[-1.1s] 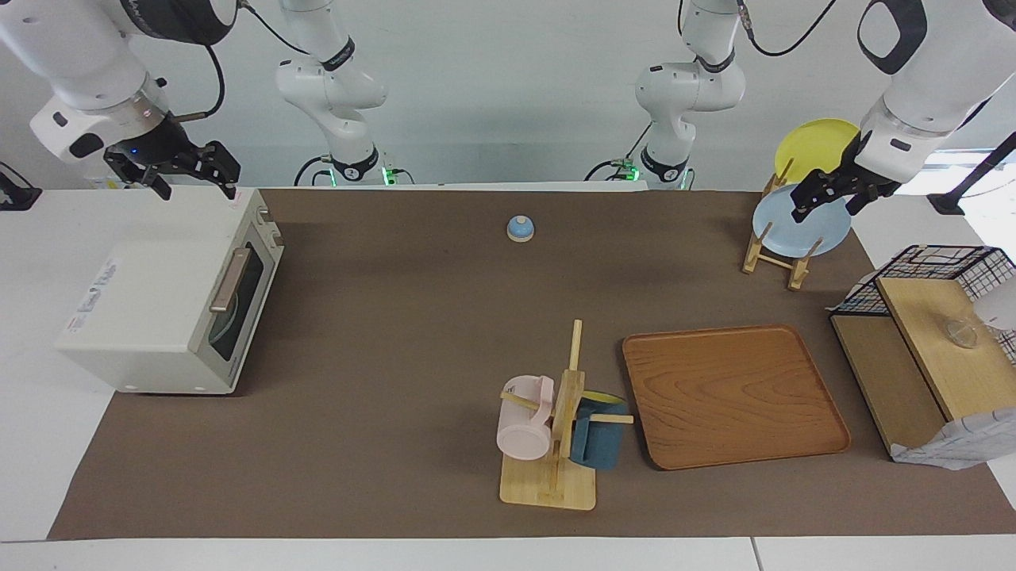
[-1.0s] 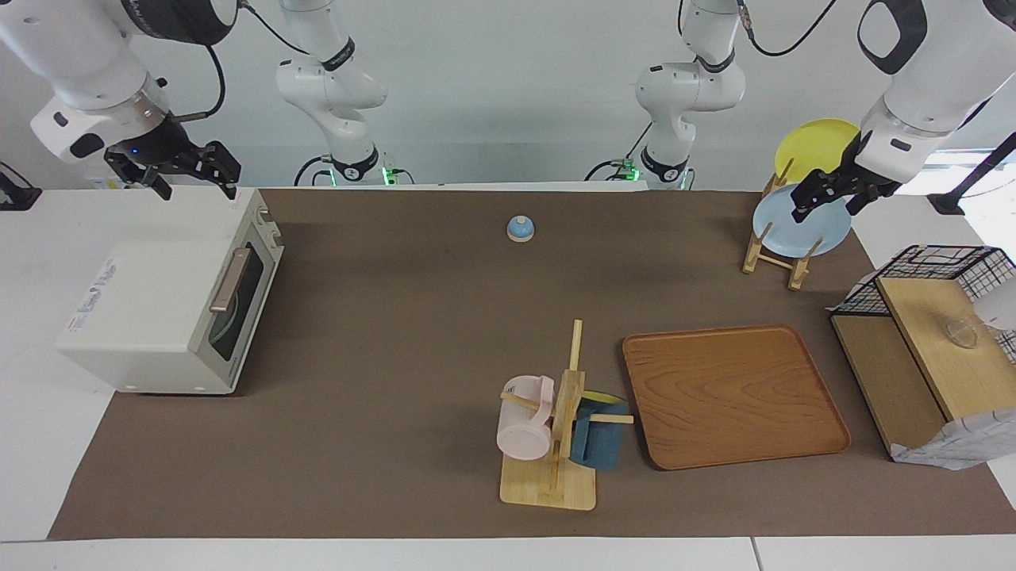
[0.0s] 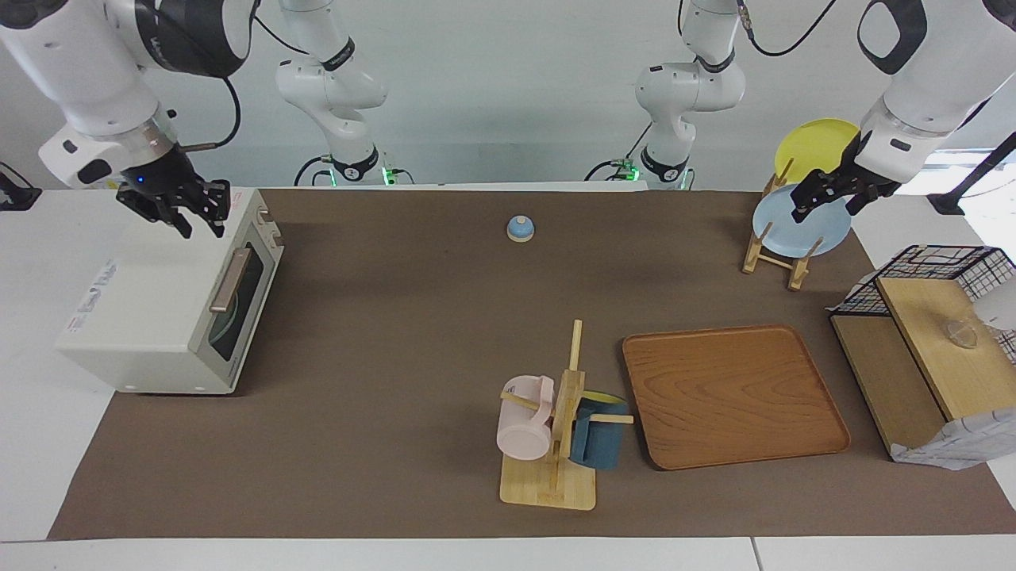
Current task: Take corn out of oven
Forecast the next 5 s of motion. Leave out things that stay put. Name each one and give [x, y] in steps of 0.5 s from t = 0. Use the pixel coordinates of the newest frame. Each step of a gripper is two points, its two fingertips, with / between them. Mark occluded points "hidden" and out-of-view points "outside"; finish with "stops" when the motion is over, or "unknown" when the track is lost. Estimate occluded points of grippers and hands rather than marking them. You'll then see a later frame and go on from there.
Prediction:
oven door with glass window: [238, 300] [238, 300] [238, 300] [251, 305] [278, 317] [290, 324] stops
light green plate: hidden hidden hidden hidden [235, 320] [235, 320] [235, 320] [235, 320] [239, 323] [296, 323] [436, 312]
yellow corn cob: hidden hidden hidden hidden [216, 314] [216, 314] [216, 314] [216, 314] [228, 318] [295, 322] [425, 311]
robot's right gripper: [189, 237]/[220, 236] [222, 275]/[222, 275] [221, 281]/[222, 280] [237, 287]/[238, 287] [317, 335]/[317, 335] [332, 352]/[332, 352] [324, 340]/[349, 342] [267, 317]/[300, 324] [271, 327]/[284, 328] [330, 316]/[335, 316] [474, 310]/[478, 311]

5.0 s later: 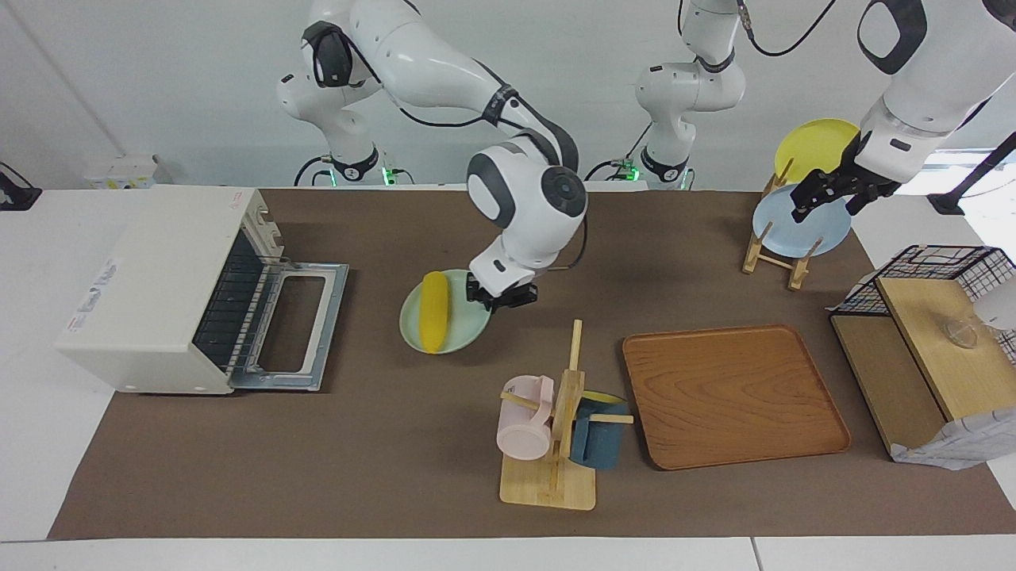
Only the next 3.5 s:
oven door with glass window: [292, 325] [292, 325] [292, 325] [292, 325] [292, 325] [287, 322] [261, 307] [241, 300]
light green plate: [444, 311] [524, 312] stops
yellow corn cob: [433, 311] [513, 311] [516, 314] [516, 314] [518, 316] [567, 330] [692, 369] [715, 390]
robot's left gripper: [801, 217]/[851, 210] [800, 217]/[850, 210] [775, 230]/[823, 224] [568, 292]/[610, 287] [502, 323]/[541, 317] [525, 331]/[548, 325] [698, 385]/[723, 377] [718, 385]/[761, 373]
robot's right gripper: [482, 310]/[486, 311] [560, 318]/[564, 318] [552, 318]/[584, 324] [389, 329]/[399, 331] [347, 329]/[348, 329] [335, 334]/[336, 334] [281, 306]/[281, 306] [243, 278]/[248, 277]

